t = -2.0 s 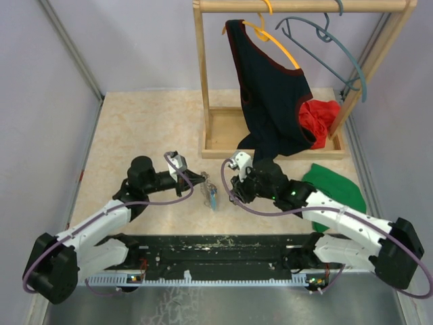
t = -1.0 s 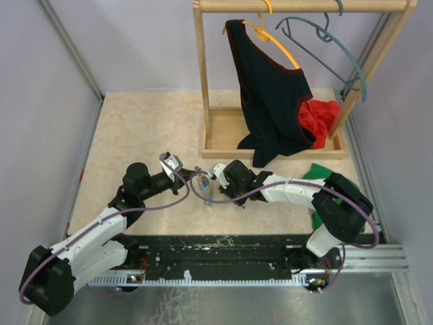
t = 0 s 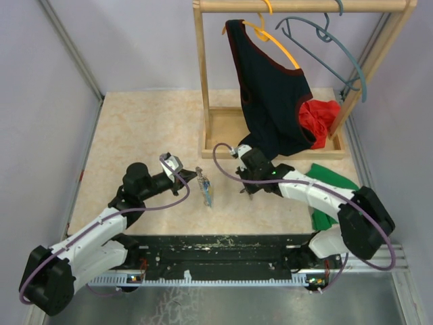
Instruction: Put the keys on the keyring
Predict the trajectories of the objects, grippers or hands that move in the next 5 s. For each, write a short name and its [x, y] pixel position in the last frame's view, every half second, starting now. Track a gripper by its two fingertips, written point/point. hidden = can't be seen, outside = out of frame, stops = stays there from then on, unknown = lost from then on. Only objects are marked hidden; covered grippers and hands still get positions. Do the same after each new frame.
key with black tag: [247, 192] hidden [241, 199] [243, 199] [244, 198] [245, 198] [251, 202] [251, 202] [251, 202] [249, 202] [244, 199]
robot's right gripper: [246, 186]/[247, 186] [255, 181]/[255, 181] [237, 195]/[238, 195] [238, 188]/[243, 188] [234, 192]/[238, 189] [236, 197]/[238, 195] [236, 196]/[237, 196] [237, 196]/[240, 193] [243, 203]/[246, 199] [245, 201]/[246, 200] [238, 194]/[238, 193]

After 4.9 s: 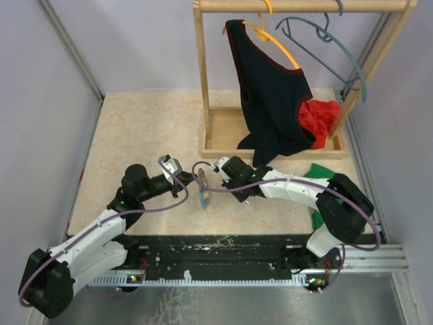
large keyring with blue handle: [203, 190] [204, 189] [203, 189] [203, 190] [203, 190] [203, 190] [203, 191] [206, 193] [209, 194] stops
key with black tag: [245, 200] [236, 195] [234, 195] [234, 195] [234, 195] [234, 194] [229, 182] [222, 182] [219, 185] stops
robot's left gripper: [197, 176]/[197, 176] [197, 177]/[197, 177] [197, 177]/[197, 177] [197, 177]/[197, 177] [197, 177]/[197, 177] [197, 177]/[197, 177] [198, 179]/[198, 179] [203, 182]/[203, 182] [208, 185]/[208, 185] stops
robot's right gripper: [239, 195]/[239, 194] [231, 188]/[232, 187] [230, 189]/[233, 186] [230, 186]/[233, 184] [232, 190]/[234, 189] [231, 189]/[231, 189] [228, 176]/[229, 176] [222, 175]/[222, 175] [219, 181]/[219, 181] [215, 183]/[215, 182] [214, 183]/[215, 183]

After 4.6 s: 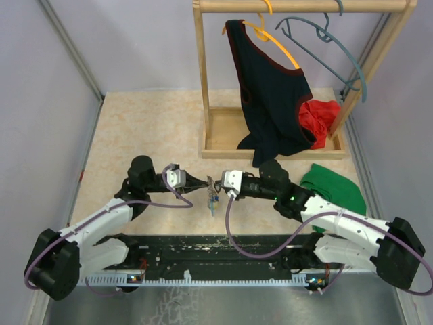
robot's left gripper: [209, 185]/[209, 185] [209, 185]/[209, 185] [209, 185]/[209, 185] [209, 185]/[209, 185] [209, 185]/[209, 185] [209, 185]/[209, 185] [210, 185]/[210, 185] [210, 184]/[210, 184] [210, 181]/[210, 181] [209, 177]/[209, 177] [208, 176]/[208, 176]

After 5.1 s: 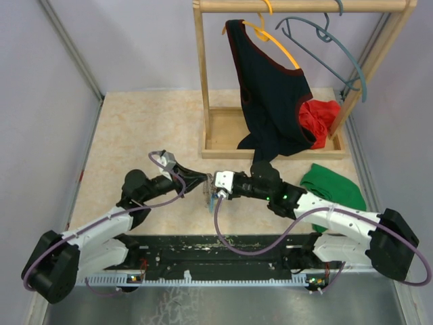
robot's left gripper: [207, 175]/[207, 176] [205, 173]/[206, 176] [209, 178]/[210, 183] [212, 179]/[212, 183] [213, 181]/[213, 181] [212, 178]/[212, 178] [212, 177]/[212, 177] [210, 175]/[210, 175] [208, 174]/[209, 178] [212, 178]/[212, 180] [212, 179]/[212, 179]

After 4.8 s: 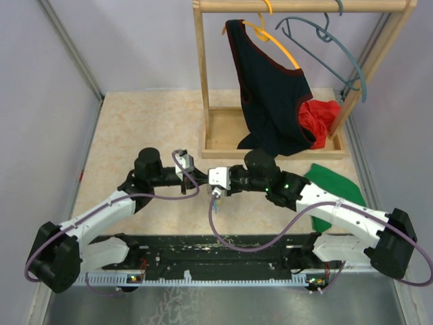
large keyring with blue handle: [214, 194] [212, 192] [212, 189] [212, 189] [212, 190] [212, 190] [212, 192] [214, 190] [216, 188] [219, 195] [223, 197]
key with black tag: hidden [216, 184] [216, 181] [217, 180] [217, 180] [216, 181] [216, 184] [218, 184] [231, 183] [246, 199] [245, 185]
robot's left gripper: [212, 180]/[212, 180] [212, 177]/[212, 177] [212, 174]/[212, 174] [212, 175]/[212, 175] [212, 175]/[212, 175] [212, 175]/[212, 175] [213, 177]/[213, 177] [211, 175]/[211, 175] [201, 162]/[204, 168] [184, 172]/[192, 176] [162, 171]/[180, 174]
robot's right gripper: [214, 178]/[214, 177] [218, 183]/[218, 182] [219, 184]/[219, 183] [215, 180]/[217, 174] [214, 177]/[214, 175] [214, 177]/[214, 176] [213, 181]/[214, 180] [215, 178]/[215, 177] [231, 178]/[232, 177] [248, 194]/[250, 193] [252, 185]/[272, 179]

